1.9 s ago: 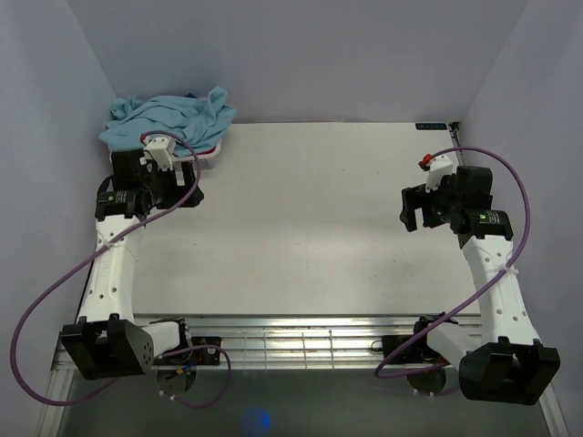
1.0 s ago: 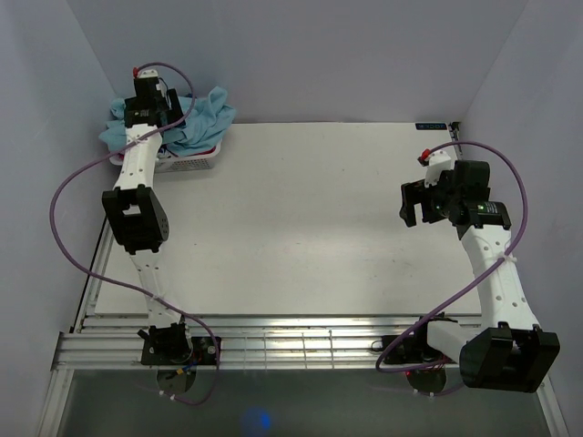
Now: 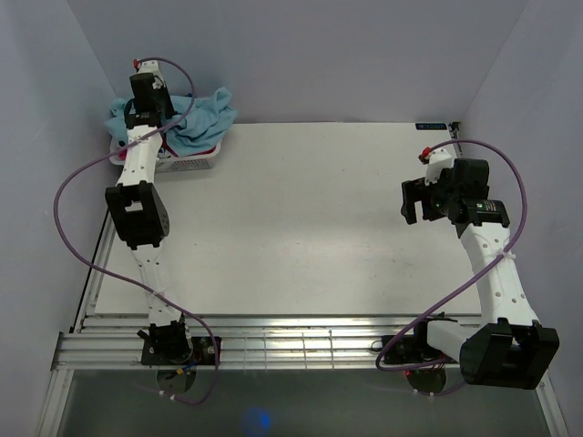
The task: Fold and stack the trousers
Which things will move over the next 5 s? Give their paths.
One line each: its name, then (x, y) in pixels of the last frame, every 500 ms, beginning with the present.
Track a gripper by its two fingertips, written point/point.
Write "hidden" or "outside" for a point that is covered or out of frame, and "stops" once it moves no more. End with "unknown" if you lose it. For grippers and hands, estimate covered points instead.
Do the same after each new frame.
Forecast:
light blue trousers: (175, 121) (207, 90) (250, 82) (293, 99) (320, 164) (323, 200) stops
robot's left gripper: (169, 105)/(169, 105) (158, 9)/(158, 9) (236, 19)/(236, 19) (286, 20)/(286, 20) (370, 117)/(370, 117) (294, 99)/(313, 104) (196, 156)/(220, 164) (195, 186)/(221, 182) (205, 178)/(222, 169) (218, 173)/(218, 173) (199, 179)/(220, 166)
robot's right gripper: (403, 210)/(432, 201) (402, 206)/(430, 195) (403, 192)/(432, 177) (393, 180)/(420, 160) (412, 166)/(446, 148) (395, 192)/(421, 178) (371, 211)/(394, 200) (363, 207)/(385, 193) (383, 219)/(406, 204) (433, 212)/(462, 204) (422, 227)/(449, 224)

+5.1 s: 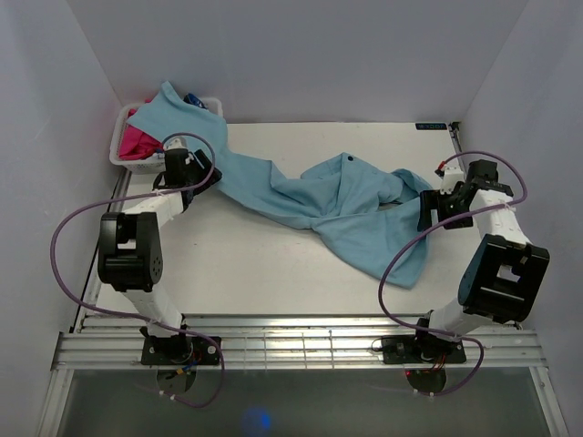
light blue trousers: (323, 201) (344, 208) (351, 214) (345, 218) (343, 218) (331, 222) (317, 229) stops
robot's left gripper: (205, 183)/(221, 173) (263, 165)/(263, 165) (325, 230)/(335, 247) (319, 162)/(331, 182) (293, 177)/(310, 187) (219, 145)/(238, 144) (195, 171)/(213, 166) (231, 191)/(251, 197) (234, 201)/(254, 208) (231, 206)/(231, 206) (222, 165)/(241, 179)
robot's right gripper: (419, 229)/(445, 227) (418, 218)/(443, 218) (418, 212)/(442, 213) (422, 205)/(446, 206) (422, 201)/(426, 201) (336, 200)/(336, 199) (233, 233)/(240, 219) (351, 163)/(372, 151) (360, 176)/(371, 170) (408, 215)/(409, 214) (406, 193)/(425, 188)

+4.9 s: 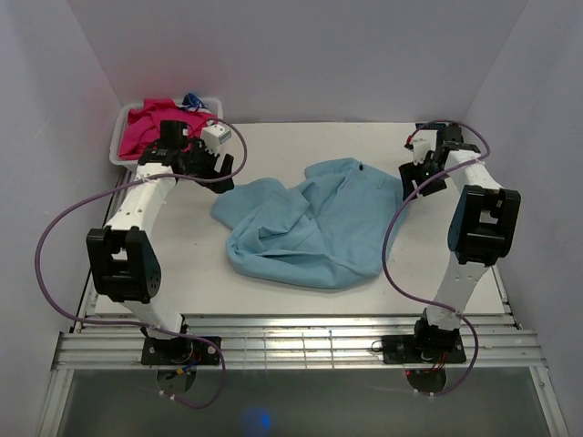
light blue trousers: (314, 229) (314, 229) (313, 232) (321, 256) (321, 257) (321, 257) (316, 257) (310, 259) stops
robot's left gripper: (215, 175)/(234, 187) (270, 187)/(286, 201) (263, 207)/(263, 207) (191, 217)/(205, 223) (211, 161)/(232, 170) (267, 182)/(289, 193) (250, 194)/(250, 194) (225, 205)/(225, 205) (224, 220)/(224, 220) (225, 220)/(225, 220) (215, 214)/(215, 214)
robot's right gripper: (405, 201)/(423, 196) (398, 192)/(420, 187) (406, 196)/(406, 195) (420, 261)/(434, 254) (398, 174)/(415, 168) (366, 193)/(377, 189) (413, 182)/(413, 182) (392, 185)/(406, 183) (351, 196)/(364, 190) (362, 187)/(381, 176) (375, 197)/(375, 197)

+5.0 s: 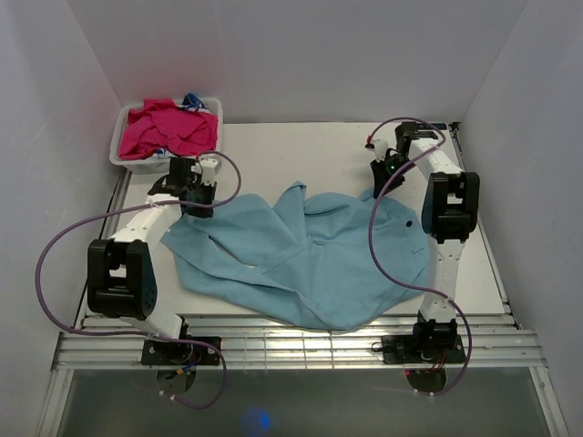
light blue trousers: (309, 259) (323, 247) (326, 238) (328, 236) (328, 236) (328, 236) (331, 236) stops
robot's left gripper: (212, 213)/(212, 213) (170, 207)/(170, 207) (159, 177)/(159, 177) (132, 172)/(159, 172) (115, 199)/(136, 194) (142, 198)/(151, 195) (175, 164)/(175, 164) (236, 174)/(248, 174) (220, 174)/(235, 177) (225, 175)/(233, 177) (220, 185)/(235, 190)
robot's right gripper: (377, 197)/(378, 197) (450, 199)/(451, 199) (443, 200)/(444, 200) (435, 181)/(461, 181) (425, 194)/(447, 191) (417, 219)/(437, 215) (418, 219)/(437, 216) (419, 220)/(438, 216) (419, 220)/(438, 217) (420, 229)/(439, 226) (420, 230)/(439, 226)

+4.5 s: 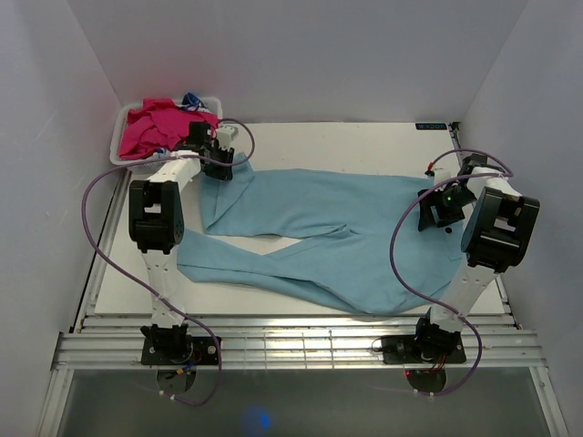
light blue trousers: (333, 237) (333, 237) (333, 238) (332, 238) (329, 238) (328, 238) (328, 238) (328, 237) (327, 236) (327, 237) (312, 215)
robot's left gripper: (226, 176)/(232, 178) (220, 185)/(235, 190) (226, 187)/(227, 187) (161, 180)/(161, 180) (129, 223)/(145, 216) (150, 234)/(161, 241) (159, 250)/(163, 264) (164, 259)/(164, 259) (144, 196)/(144, 196) (150, 255)/(150, 255) (129, 187)/(129, 187)
robot's right gripper: (420, 230)/(439, 226) (420, 230)/(439, 226) (422, 230)/(440, 226) (428, 230)/(445, 225) (428, 230)/(445, 225) (432, 231)/(453, 221) (429, 251)/(449, 241) (429, 255)/(449, 244) (431, 253)/(453, 242) stops

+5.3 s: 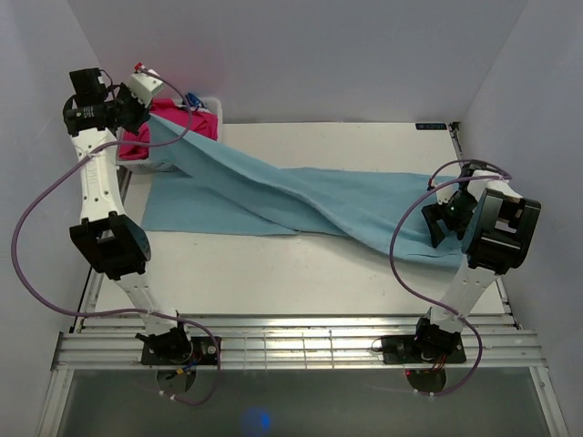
light blue trousers: (305, 200) (322, 213) (322, 213) (322, 213) (318, 207) (317, 222) (319, 237) (319, 237) (320, 241) stops
robot's left gripper: (147, 116)/(147, 116) (146, 236)/(146, 236) (152, 260)/(152, 260) (146, 243)/(146, 243) (134, 214)/(134, 214) (139, 261)/(139, 261) (123, 253)/(132, 267) (161, 230)/(171, 239) (155, 249)/(163, 256) (164, 172)/(174, 177) (176, 197)/(179, 198)
robot's right gripper: (435, 246)/(459, 239) (439, 247)/(462, 238) (461, 244)/(480, 227) (452, 297)/(459, 276) (472, 250)/(472, 249) (490, 269)/(491, 268) (491, 277)/(498, 254) (442, 241)/(448, 232) (434, 266)/(440, 256) (430, 182)/(439, 175) (410, 208)/(416, 203)

